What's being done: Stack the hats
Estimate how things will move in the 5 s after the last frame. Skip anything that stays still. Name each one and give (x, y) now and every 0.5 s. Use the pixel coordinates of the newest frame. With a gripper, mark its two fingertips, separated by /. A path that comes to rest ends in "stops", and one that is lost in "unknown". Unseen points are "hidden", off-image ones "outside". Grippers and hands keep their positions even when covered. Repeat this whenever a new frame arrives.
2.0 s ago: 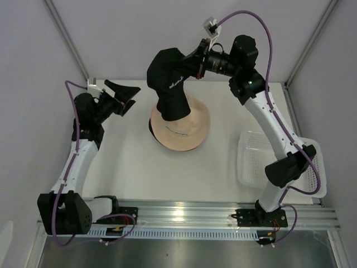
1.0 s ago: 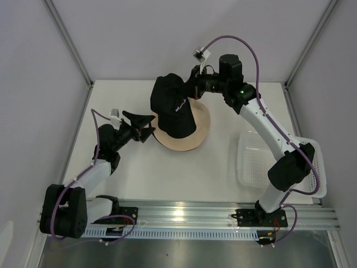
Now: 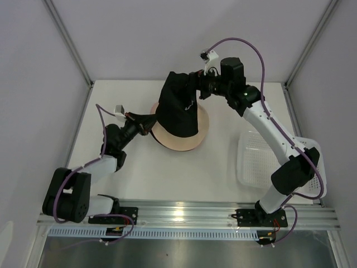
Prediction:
black bucket hat: (178, 105) (181, 86) (214, 81) (240, 92) (216, 107) (200, 106) (187, 113) (183, 114) (185, 109) (182, 104) (175, 114)
robot's left gripper: (159, 114)/(159, 114) (156, 74)/(156, 74) (218, 57)/(218, 57) (225, 76)/(225, 76) (200, 94)/(200, 94) (181, 90)/(181, 90) (160, 108)/(160, 108) (158, 112)/(158, 112) (159, 111)/(159, 111) (157, 108)/(157, 108) (141, 116)/(141, 116)
robot's right gripper: (179, 94)/(193, 87) (225, 85)/(241, 88) (251, 84)/(266, 93) (258, 89)/(273, 100) (253, 90)/(267, 101) (237, 94)/(251, 103) (218, 94)/(232, 101) (202, 91)/(213, 97) (204, 95)/(204, 95) (204, 79)/(204, 79) (192, 88)/(192, 88)

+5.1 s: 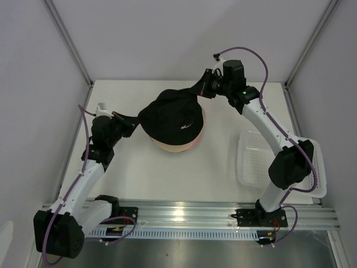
robot's left gripper: (140, 118)/(140, 118) (144, 125)/(144, 125) (146, 124)/(146, 124) (149, 124)/(149, 124) (149, 122)/(149, 122) (148, 119)/(148, 119) (155, 130)/(155, 130) (152, 125)/(152, 125) stops
robot's right gripper: (190, 91)/(190, 91) (188, 92)/(200, 96) (204, 101)/(213, 108) (196, 103)/(204, 109) (197, 104)/(197, 104) (205, 103)/(205, 103) (209, 116)/(209, 116) (218, 101)/(224, 105) (205, 115)/(211, 123) (200, 115)/(203, 119) (203, 115)/(203, 115)

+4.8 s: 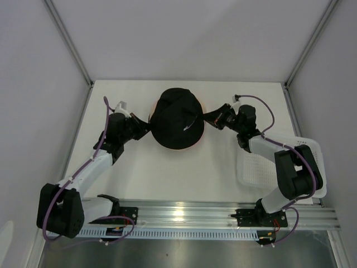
robot's left gripper: (153, 126)/(153, 126) (154, 125)/(154, 125) (149, 125)/(150, 124) (145, 106)/(149, 102) (151, 102)/(156, 98) (150, 95)/(157, 90) (152, 96)/(157, 91) (154, 95)/(154, 95) (151, 108)/(151, 108) (150, 113)/(153, 110) (130, 121)/(140, 110)
robot's right gripper: (201, 116)/(201, 116) (205, 120)/(205, 120) (204, 114)/(204, 114) (200, 103)/(200, 103) (197, 105)/(197, 105) (196, 104)/(196, 104) (195, 103)/(195, 103) (195, 104)/(195, 104) (193, 107)/(193, 107) (195, 107)/(195, 107) (198, 113)/(212, 117)

